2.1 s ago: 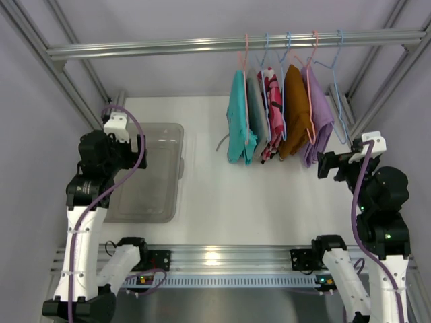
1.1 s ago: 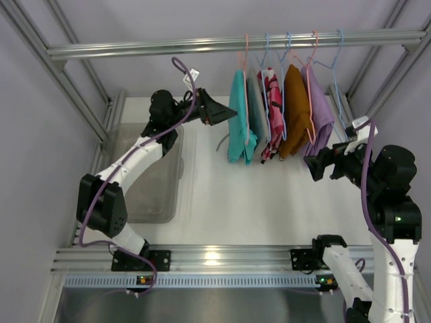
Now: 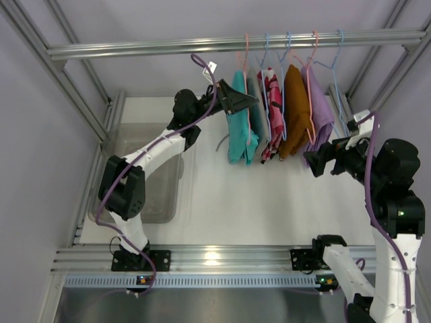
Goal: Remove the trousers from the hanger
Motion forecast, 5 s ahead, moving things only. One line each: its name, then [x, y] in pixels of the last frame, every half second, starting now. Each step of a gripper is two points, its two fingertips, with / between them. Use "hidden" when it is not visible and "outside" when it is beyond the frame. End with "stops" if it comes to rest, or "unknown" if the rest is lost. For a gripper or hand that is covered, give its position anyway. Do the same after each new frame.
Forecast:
teal trousers: [240, 121] [242, 122] [237, 124] [223, 138] [217, 146] [221, 150] [217, 153] [218, 151] [217, 148] [216, 145] [216, 142]
pink wire hanger: [246, 90] [248, 88] [241, 92] [223, 111] [217, 119] [216, 122] [215, 125] [215, 123] [215, 116] [216, 110] [215, 106]
robot's left gripper: [257, 100]/[259, 99] [259, 95]/[259, 95] [254, 95]/[254, 95] [231, 126]/[231, 126] [229, 131]/[229, 131] [228, 136]/[228, 136] [227, 140]/[227, 140] [208, 133]/[214, 141] [169, 152]/[184, 169] [177, 168]/[191, 189] [199, 164]/[214, 187]
robot's right gripper: [305, 152]/[332, 141] [302, 151]/[327, 140] [297, 143]/[319, 131] [277, 125]/[288, 115] [233, 114]/[238, 111] [216, 114]/[220, 109] [204, 119]/[206, 118] [205, 119]/[205, 119] [214, 113]/[214, 113] [209, 95]/[209, 95] [203, 95]/[203, 95]

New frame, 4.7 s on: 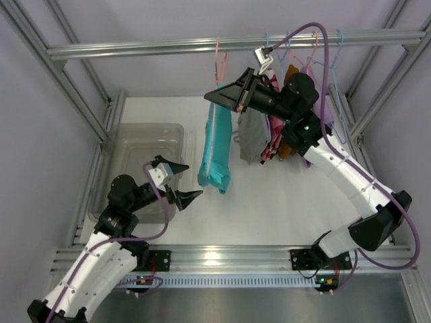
teal trousers: [216, 143] [216, 141] [217, 139] [207, 132] [195, 125] [172, 116] [127, 117] [118, 144] [127, 176] [146, 186] [151, 182]
pink wire hanger: [215, 107] [215, 106] [214, 104] [215, 116] [218, 130] [220, 138] [220, 137] [220, 136] [219, 135] [220, 134] [225, 131]
robot's left gripper: [190, 167]/[203, 190] [199, 157]/[217, 177] [197, 149]/[216, 164] [201, 142]/[202, 143] [189, 125]/[191, 126] [155, 84]/[157, 85] [109, 92]/[111, 93] [95, 128]/[97, 129] [108, 152]/[110, 153] [109, 153]/[110, 154] [125, 141]/[145, 145]
robot's right gripper: [205, 95]/[205, 95] [202, 93]/[202, 93] [203, 93]/[203, 93] [209, 106]/[209, 106] [213, 132]/[213, 132] [216, 144]/[216, 144] [219, 142]/[220, 142] [220, 141]/[220, 141] [219, 138]/[220, 138] [219, 136]/[219, 136] [222, 135]/[222, 135]

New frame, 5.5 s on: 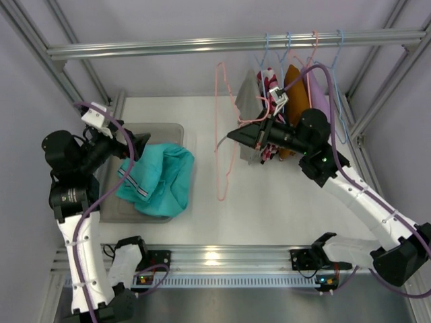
pink wire hanger: [230, 128] [221, 130] [210, 131] [205, 137] [157, 124] [117, 102] [91, 93] stops
robot's left gripper: [125, 122]/[149, 133] [174, 140]/[189, 157] [195, 144]/[211, 161] [201, 146]/[201, 146] [160, 143]/[160, 143] [119, 121]/[119, 121] [94, 106]/[94, 106] [91, 112]/[101, 110] [67, 115]/[101, 114] [123, 119]/[144, 130] [210, 142]/[219, 153]
robot's right gripper: [229, 134]/[229, 134] [208, 131]/[209, 131] [207, 128]/[207, 128] [204, 128]/[205, 128] [202, 121]/[220, 124] [217, 122]/[235, 114] [222, 127]/[239, 116] [224, 129]/[241, 118] [226, 133]/[243, 122] [247, 122]/[266, 112] [260, 117]/[278, 111]

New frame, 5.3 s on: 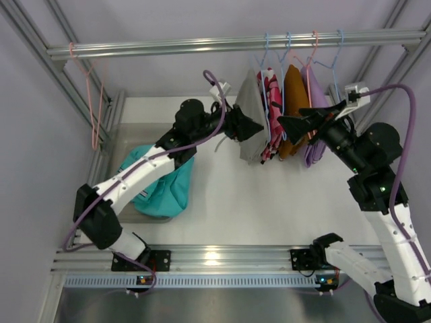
grey trousers: [253, 120] [253, 120] [250, 119] [240, 133] [230, 149] [228, 154] [227, 151] [236, 148] [243, 147] stops
blue wire hanger: [263, 87] [263, 87] [260, 86] [249, 100] [239, 117] [236, 123] [234, 121] [239, 119] [242, 114] [242, 111] [242, 110]
robot's left gripper: [252, 120]/[263, 126] [269, 106]/[278, 108] [270, 102]/[270, 102] [258, 99]/[258, 99] [246, 132]/[246, 132] [245, 144]/[245, 144] [243, 145]/[243, 145] [200, 128]/[216, 136] [195, 168]/[206, 193] [221, 172]/[228, 201] [226, 166]/[233, 182]
robot's right gripper: [280, 116]/[299, 109] [292, 124]/[311, 119] [290, 128]/[307, 123] [283, 128]/[296, 124] [264, 124]/[270, 120] [234, 128]/[237, 126] [225, 128]/[226, 127] [230, 121]/[230, 121] [233, 115]/[233, 115] [232, 111]/[232, 111] [231, 110]/[231, 110]

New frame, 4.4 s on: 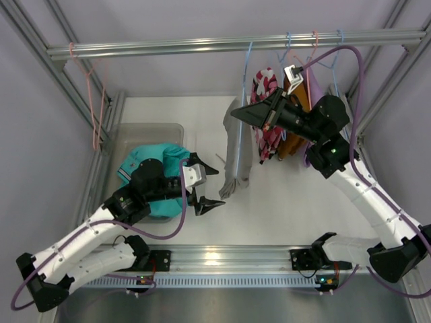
pink wire hanger: [92, 94] [92, 94] [92, 94] [92, 94] [92, 94] [92, 94] [92, 94] [93, 92] [99, 87] [95, 92] [95, 93]
grey trousers: [238, 147] [242, 148] [233, 151] [225, 148] [215, 141] [154, 107] [70, 131] [89, 166] [128, 164] [131, 190] [131, 197]
blue wire hanger: [242, 111] [242, 110] [241, 112] [238, 115] [232, 121] [231, 127] [231, 128] [230, 127] [229, 126] [230, 124] [223, 128]
robot's left gripper: [219, 173]/[225, 202] [225, 165]/[234, 185] [220, 169]/[220, 169] [211, 153]/[211, 154] [200, 89]/[200, 89] [114, 19]/[114, 19] outside [52, 109]/[53, 109] [86, 132]/[87, 132] [106, 155]/[133, 168] [167, 121]/[188, 138]
robot's right gripper: [232, 111]/[232, 111] [231, 109]/[231, 110] [231, 110]/[231, 110] [230, 122]/[231, 122] [225, 136]/[225, 136] [225, 147]/[225, 147] [228, 147]/[228, 147] [227, 146]/[227, 146] [226, 145]/[226, 145] [226, 142]/[226, 142] [217, 141]/[217, 141]

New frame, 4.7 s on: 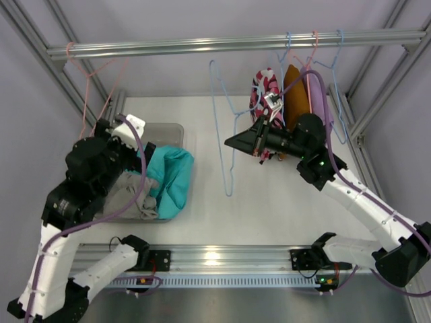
blue wire hanger: [230, 124] [218, 130] [209, 133] [203, 130] [167, 122] [133, 100] [122, 90] [123, 93] stops
robot's left gripper: [120, 133]/[149, 147] [187, 136]/[205, 151] [198, 148]/[215, 162] [198, 152]/[198, 152] [158, 146]/[158, 146] [137, 123]/[137, 123] [124, 109]/[124, 109] [121, 127]/[137, 123] [112, 128]/[139, 128] [93, 114]/[123, 117] [86, 114]/[119, 117]
robot's right gripper: [225, 141]/[225, 141] [213, 136]/[214, 136] [202, 138]/[202, 138] [198, 135]/[201, 137] [200, 133]/[216, 135] [211, 134]/[227, 130] [215, 136]/[231, 131] [217, 136]/[233, 131] [231, 130]/[250, 121] [300, 107]/[326, 106] [331, 122]/[360, 124]

